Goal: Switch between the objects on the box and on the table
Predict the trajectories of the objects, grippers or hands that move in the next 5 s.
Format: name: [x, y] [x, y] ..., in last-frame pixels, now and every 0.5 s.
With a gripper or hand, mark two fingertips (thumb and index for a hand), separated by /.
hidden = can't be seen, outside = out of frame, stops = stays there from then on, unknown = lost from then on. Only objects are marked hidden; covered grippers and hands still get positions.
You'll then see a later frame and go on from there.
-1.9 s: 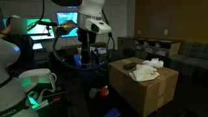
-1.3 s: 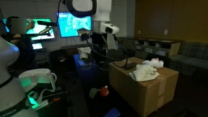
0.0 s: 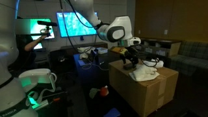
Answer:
white towel: [144, 73] [144, 73] [144, 73] [145, 73] [145, 74] [139, 87] [131, 108] hidden hidden hidden hidden
human hand: [45, 31]/[48, 33] [46, 34]/[49, 36] [41, 31]/[44, 33] [34, 26]/[37, 28] [27, 23]/[30, 25] [15, 27]/[19, 29] outside outside outside outside outside
gripper: [134, 68]/[125, 64] [145, 72]/[135, 68] [148, 75]/[139, 73] [144, 74]/[141, 73] [145, 71]/[142, 71] [140, 82]/[138, 81] [130, 110]/[129, 107] outside outside outside outside

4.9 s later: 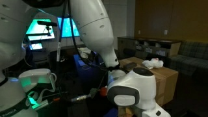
brown plush animal: hidden hidden hidden hidden hidden hidden [131, 112] [132, 92] [136, 68] [141, 66] [145, 71]
human hand: outside [28, 50]/[31, 52] [28, 53]/[31, 55] [27, 53]/[30, 56] outside outside [26, 23]/[30, 25] [33, 24]/[36, 26] [45, 26]/[48, 28] [51, 31]/[53, 32] [51, 33]/[54, 34]
gripper: outside outside/[132, 115] outside outside outside outside outside/[128, 116] [134, 88]/[133, 87] [136, 65]/[135, 64] [141, 65]/[140, 64] [146, 72]/[144, 71]

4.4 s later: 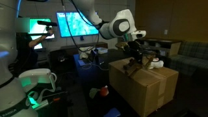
brown plush animal: [140, 65] [145, 71] [146, 72] stops
crumpled white plastic bag: [153, 64] [153, 64] [153, 64] [153, 64] [153, 64] [153, 64] [154, 64] [155, 65] [155, 65] [156, 63] [157, 56]
human hand: [51, 30]/[53, 32] [51, 33]/[54, 34] [51, 30]/[54, 31] [54, 30]/[57, 31] [59, 31]/[62, 32] [63, 32]/[66, 33] outside outside outside outside outside
gripper: [140, 64]/[139, 63] [145, 70]/[144, 70] [148, 73]/[145, 72] [154, 67]/[145, 65] [156, 59]/[146, 58] [153, 58]/[143, 57] [156, 63]/[145, 62] [158, 66]/[147, 66] [156, 66]/[151, 66] [154, 65]/[153, 65] [154, 57]/[154, 57]

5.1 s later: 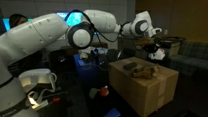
crumpled white plastic bag: [157, 55] [161, 53] [169, 61] [160, 76] [141, 88] [122, 104] [117, 114] hidden hidden [122, 116] [122, 116]
human hand: outside outside outside outside outside outside [26, 50]/[29, 52] [26, 51]/[28, 53] [25, 48]/[27, 50] [24, 44]/[27, 46] [26, 46]/[28, 48]
gripper: [155, 56]/[154, 56] [158, 53]/[158, 53] [165, 60]/[164, 60] [155, 75]/[154, 74] [134, 85]/[134, 85] [115, 101]/[115, 100] [108, 115]/[108, 115] outside outside outside/[114, 113] [109, 110]/[106, 99]

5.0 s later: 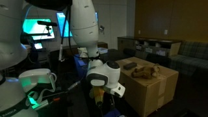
crumpled white plastic bag: [122, 116] [122, 116] [122, 116] [124, 116] [124, 116] [124, 116] [124, 116] [125, 116] stops
blue cloth: [112, 113] [112, 113] [112, 113] [112, 113] [112, 113] [112, 113] hidden hidden hidden hidden [108, 110]
human hand: [26, 46]/[28, 48] [29, 49]/[31, 51] [29, 50]/[31, 53] [29, 49]/[31, 51] [29, 51]/[32, 53] [30, 52]/[33, 54] [31, 53]/[33, 55] [31, 53]/[34, 56] [31, 52]/[34, 55] [30, 49]/[33, 51] [29, 43]/[32, 45]
gripper: [109, 110]/[106, 99] [105, 110]/[100, 99] [105, 113]/[99, 102] [107, 116]/[101, 105] [111, 116]/[104, 106] outside/[107, 111] outside/[106, 110] outside/[106, 111] outside/[108, 112] outside/[109, 115] [108, 116]/[107, 114]

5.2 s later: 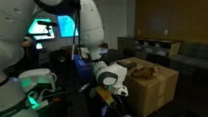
blue cloth: [108, 110] [112, 94] [117, 79] [121, 67] [124, 59] [123, 60] [123, 60] [123, 61] [124, 62] [125, 63] [125, 64]
human hand: [29, 41]/[32, 43] [34, 35]/[37, 37] [40, 29]/[42, 30] [47, 29]/[49, 31] [53, 31]/[55, 33] [55, 32]/[58, 34] [55, 31]/[58, 33] [55, 30]/[58, 32] [54, 30]/[56, 32] [51, 31]/[53, 33] [46, 34]/[49, 35]
gripper: [107, 112]/[106, 111] [107, 101]/[106, 100] [116, 83]/[115, 82] [123, 67]/[122, 66] [124, 61]/[123, 61] [123, 62]/[122, 61] [122, 63]/[121, 62] [123, 62]/[121, 61] [128, 60]/[122, 58] [131, 59]/[125, 57] [133, 64]/[126, 61]

